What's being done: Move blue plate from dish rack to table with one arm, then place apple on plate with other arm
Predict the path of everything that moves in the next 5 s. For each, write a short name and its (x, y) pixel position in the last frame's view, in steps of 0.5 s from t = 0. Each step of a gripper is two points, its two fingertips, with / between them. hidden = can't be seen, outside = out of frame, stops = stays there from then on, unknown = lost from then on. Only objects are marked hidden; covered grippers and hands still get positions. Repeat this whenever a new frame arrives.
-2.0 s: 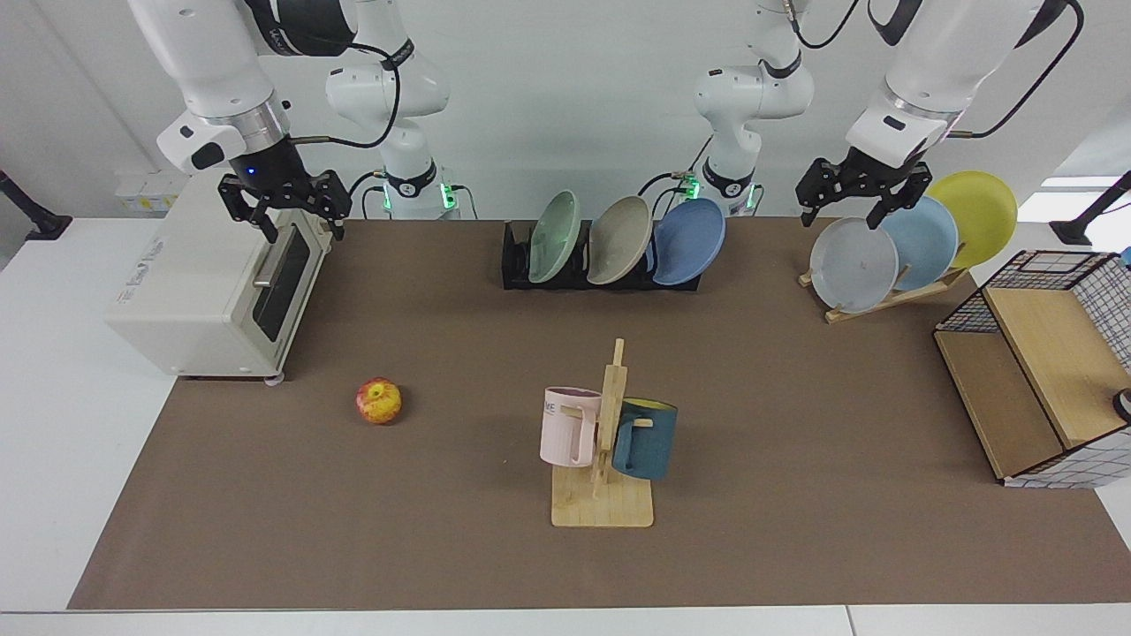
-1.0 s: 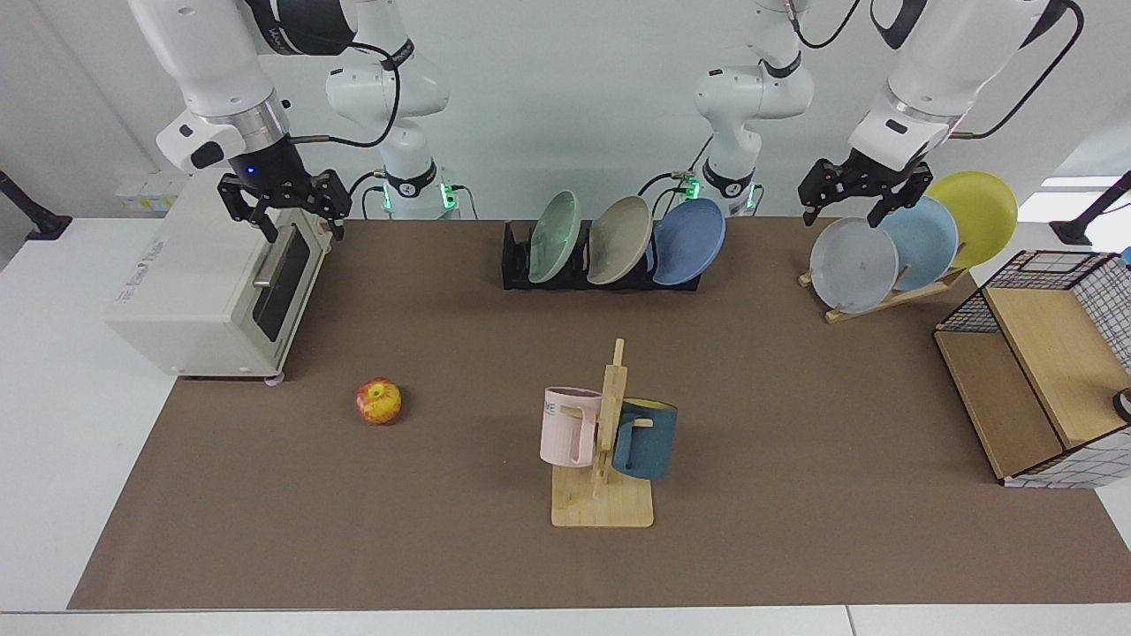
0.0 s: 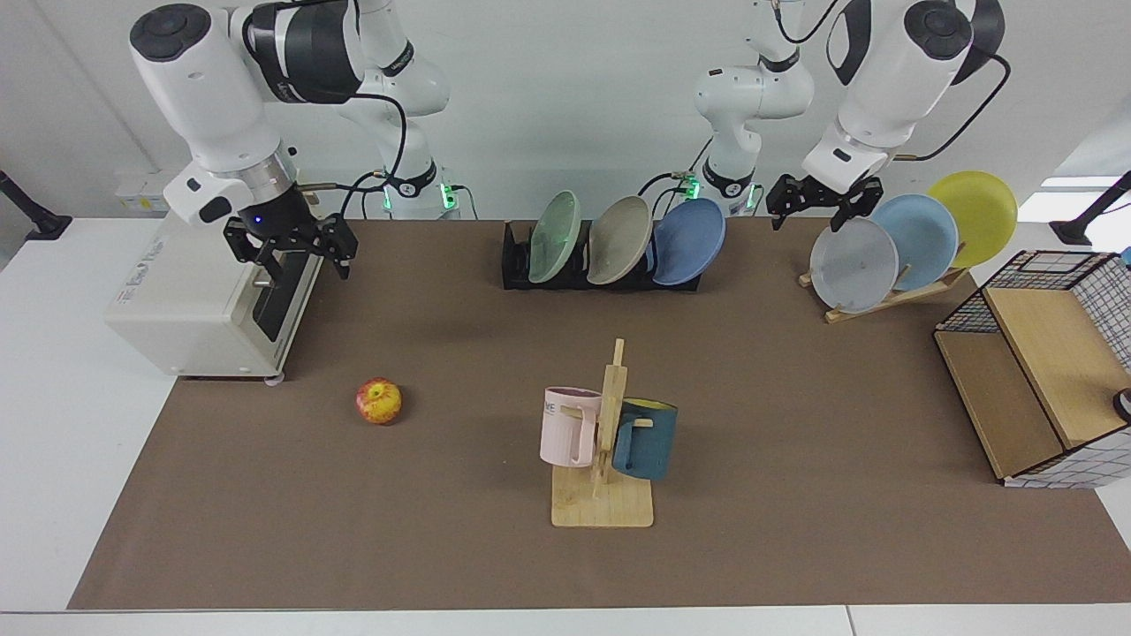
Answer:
blue plate: (687, 242) (687, 242) (687, 242) (687, 242) (684, 242) (682, 242) (687, 241) (705, 251) (725, 276) (701, 321) (651, 346)
left gripper: (277, 279)/(345, 276) (300, 325)/(365, 322) (320, 358)/(384, 356) (341, 392)/(401, 389) (357, 396)/(417, 395) (352, 406)/(408, 405) (352, 407)/(407, 407) (352, 407)/(406, 407) (353, 408)/(405, 408) (349, 407)/(398, 407) (344, 401)/(395, 401)
right gripper: (776, 228)/(836, 230) (729, 238)/(783, 244) (710, 235)/(759, 242) (707, 235)/(730, 242) (707, 231)/(721, 235) (705, 226)/(718, 229) (716, 221)/(726, 224) (743, 229)/(751, 234) (774, 256)/(781, 261) (748, 302)/(752, 309) (694, 328)/(697, 337)

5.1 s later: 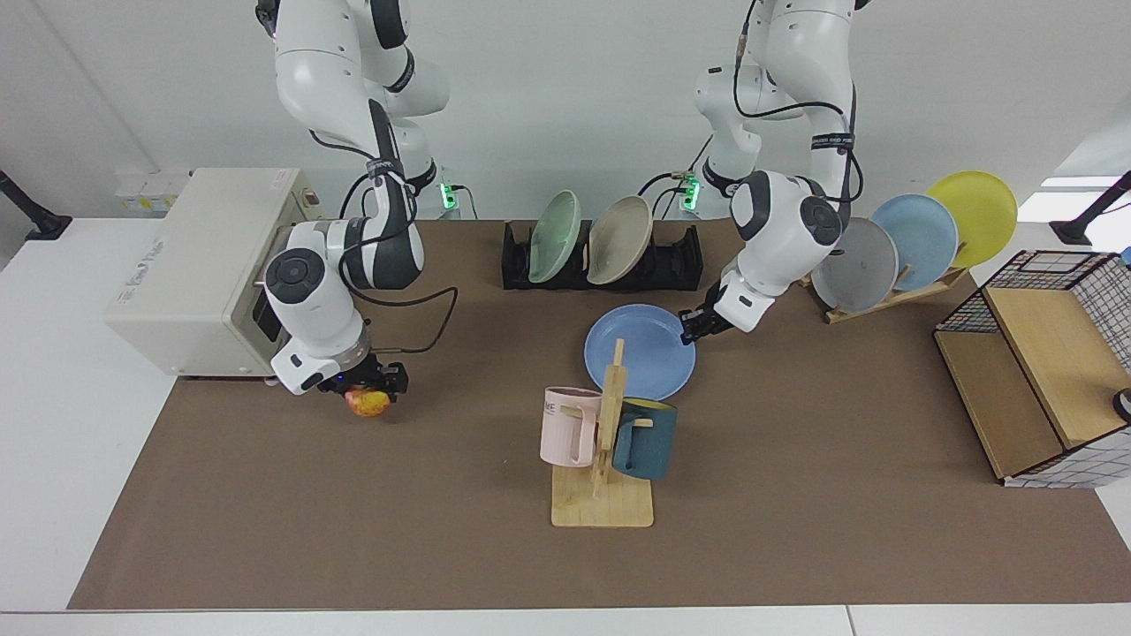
blue plate: (640, 352) (616, 353) (604, 355) stops
red-yellow apple: (368, 396) (369, 370) (366, 357) (375, 354) (408, 343) (441, 333) (513, 308) (553, 299) (582, 313) (599, 333) (602, 344)
left gripper: (343, 399)/(394, 399) (344, 374)/(397, 374) (340, 359)/(394, 360) (349, 356)/(403, 358) (381, 346)/(434, 348) (417, 336)/(468, 340) (489, 309)/(538, 315) (528, 301)/(578, 306) (559, 315)/(606, 320) (576, 334)/(623, 339) (580, 344)/(627, 350)
right gripper: (682, 334)/(686, 343) (658, 337)/(662, 346) (643, 338)/(653, 346) (661, 334)/(701, 334) (740, 296)/(795, 293) (762, 268)/(821, 267) (812, 229)/(879, 230) stops

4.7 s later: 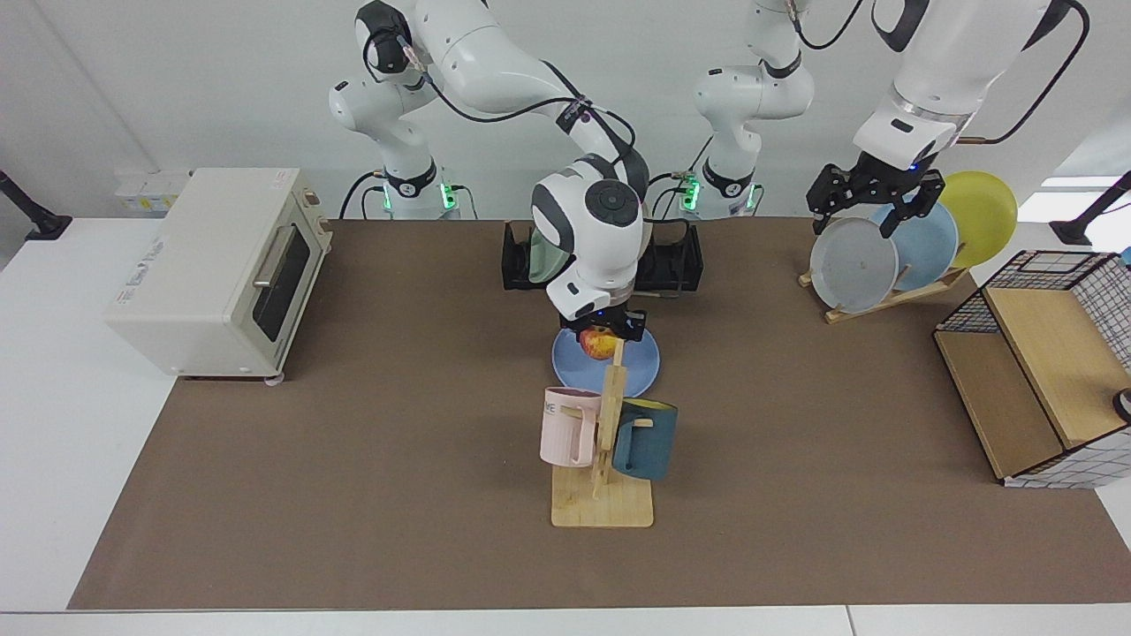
left gripper: (578, 339)/(626, 345) (581, 346)/(628, 353) (580, 341)/(630, 348) (572, 336)/(627, 342) (514, 332)/(575, 331) (400, 328)/(465, 318) (313, 306)/(383, 295) (270, 283)/(345, 274) (270, 264)/(344, 255) (270, 249)/(343, 238) (270, 249)/(343, 239)

